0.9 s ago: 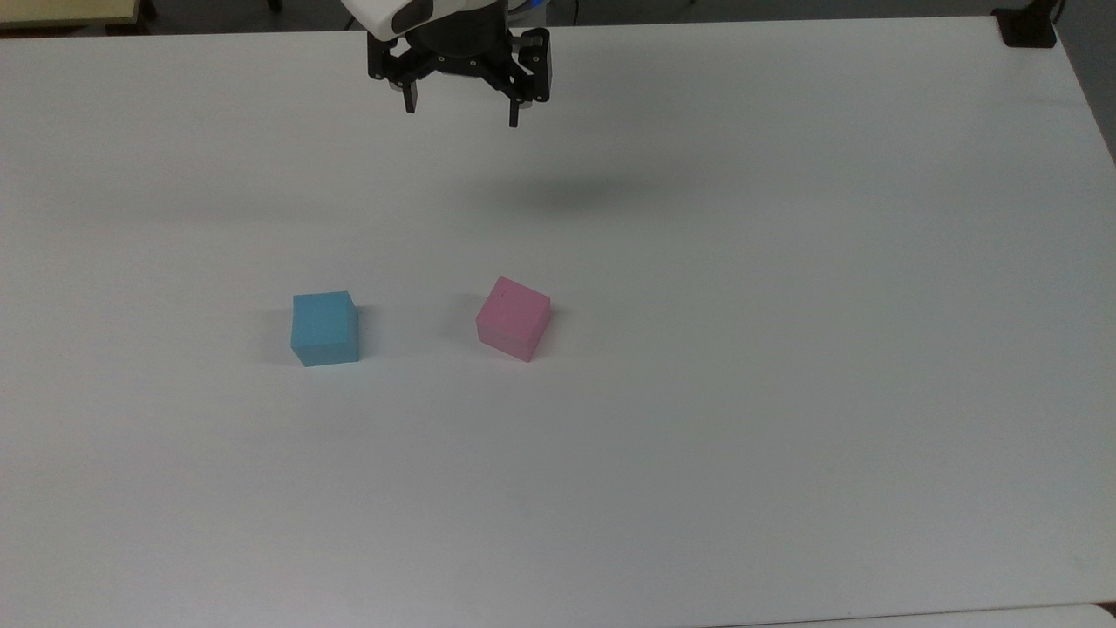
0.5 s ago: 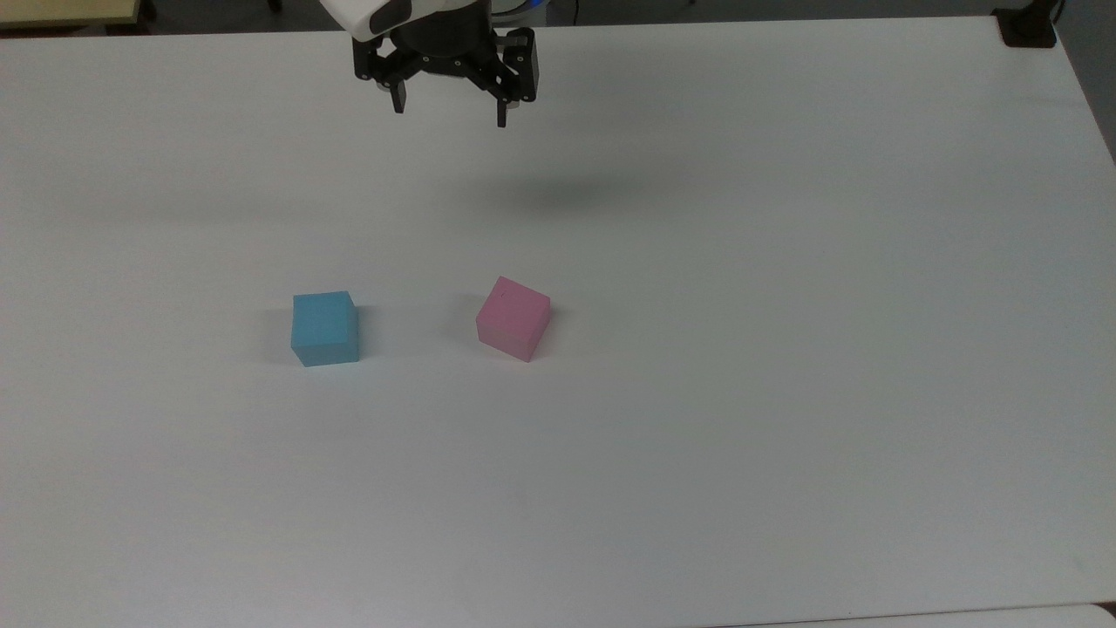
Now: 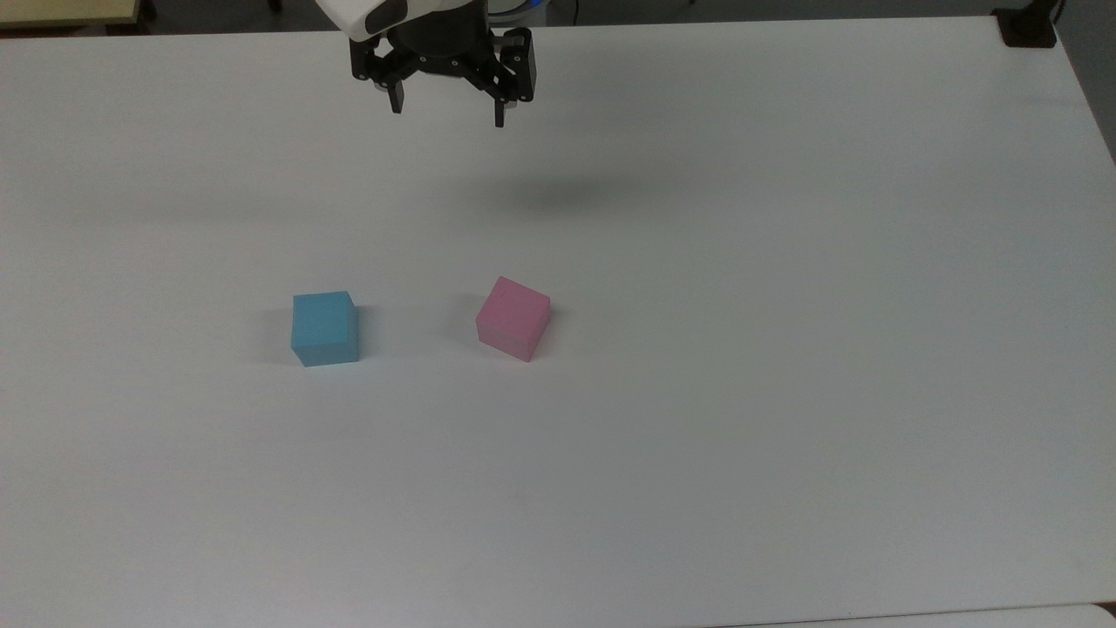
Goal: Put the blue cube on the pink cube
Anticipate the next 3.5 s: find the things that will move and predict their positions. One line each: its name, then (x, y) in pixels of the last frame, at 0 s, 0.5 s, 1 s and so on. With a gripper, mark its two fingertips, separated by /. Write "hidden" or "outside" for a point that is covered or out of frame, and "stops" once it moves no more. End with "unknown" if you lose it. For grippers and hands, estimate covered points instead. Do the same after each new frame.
blue cube: (326, 328) (326, 328) (326, 328) (326, 328) (343, 332) (477, 306) (517, 297) (518, 297)
gripper: (402, 106)/(496, 118) (339, 144)/(433, 148) (267, 248)/(351, 254) (280, 310)/(358, 314) (307, 326)/(356, 329) (453, 292)/(505, 293) (478, 287)/(552, 288) (459, 244)/(547, 247)

